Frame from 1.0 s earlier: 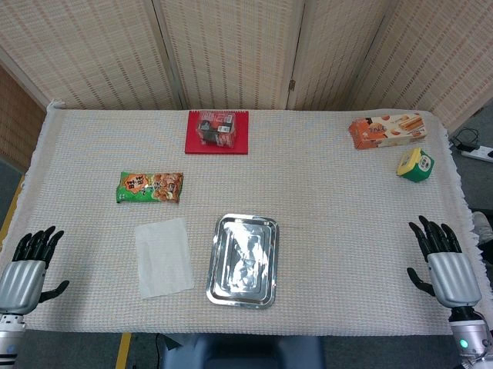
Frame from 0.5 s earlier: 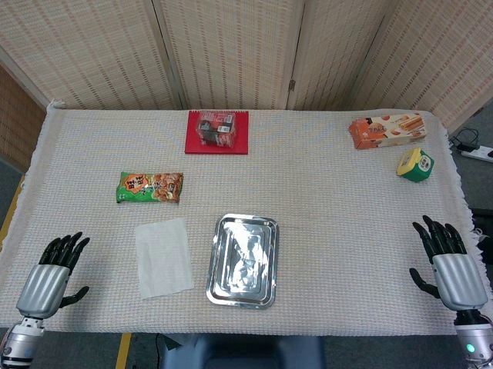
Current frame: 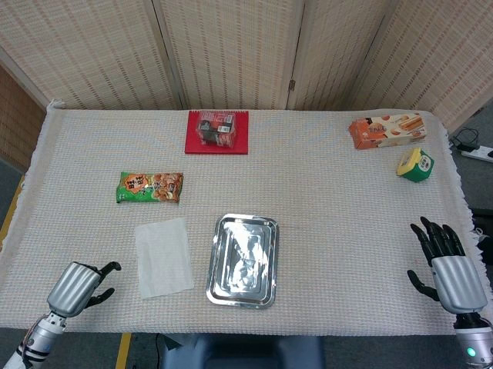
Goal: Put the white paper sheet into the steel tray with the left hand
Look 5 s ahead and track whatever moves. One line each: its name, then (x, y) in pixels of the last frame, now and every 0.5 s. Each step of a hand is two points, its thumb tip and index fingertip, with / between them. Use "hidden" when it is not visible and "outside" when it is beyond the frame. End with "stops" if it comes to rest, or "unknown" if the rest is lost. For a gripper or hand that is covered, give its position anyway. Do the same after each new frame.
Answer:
white paper sheet: (164, 258) (164, 258) (164, 258) (164, 258) (165, 257) (170, 253) (170, 248) (187, 241) (227, 263) (244, 267) (247, 264)
left robot hand: (113, 289)/(119, 268) (132, 280)/(139, 265) (146, 270)/(153, 259) (137, 273)/(145, 262) (139, 276)/(147, 264) (152, 277)/(159, 268) (150, 269)/(153, 265) (165, 261)/(168, 258) (205, 280)/(209, 278) (225, 282)/(235, 277) (222, 282)/(254, 264)
right robot hand: (409, 271)/(411, 224) (415, 265)/(422, 219) (419, 265)/(427, 218) (417, 266)/(423, 219) (413, 267)/(419, 221) (412, 268)/(417, 222) (411, 270)/(416, 222) (415, 272)/(424, 224) (433, 276)/(449, 226) (446, 278)/(466, 227) (450, 278)/(471, 227)

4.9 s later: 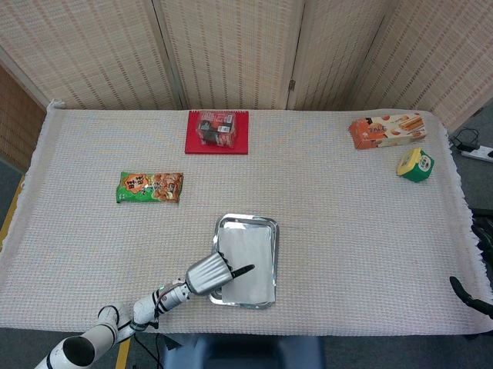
left robot hand: (223, 283)/(253, 266) (220, 280)/(258, 254) (219, 281)/(255, 258) (211, 271)/(243, 244) (197, 274)/(225, 243) (191, 270)/(208, 252) (205, 256)/(220, 242) (215, 258)/(230, 243) (217, 260)/(232, 244) (220, 259)/(236, 244) (212, 257)/(233, 236)
right robot hand: (451, 278)/(472, 227) (446, 280)/(465, 228) (441, 283)/(458, 231) (443, 284)/(461, 231) (436, 284)/(452, 233) (434, 282)/(450, 230) stops

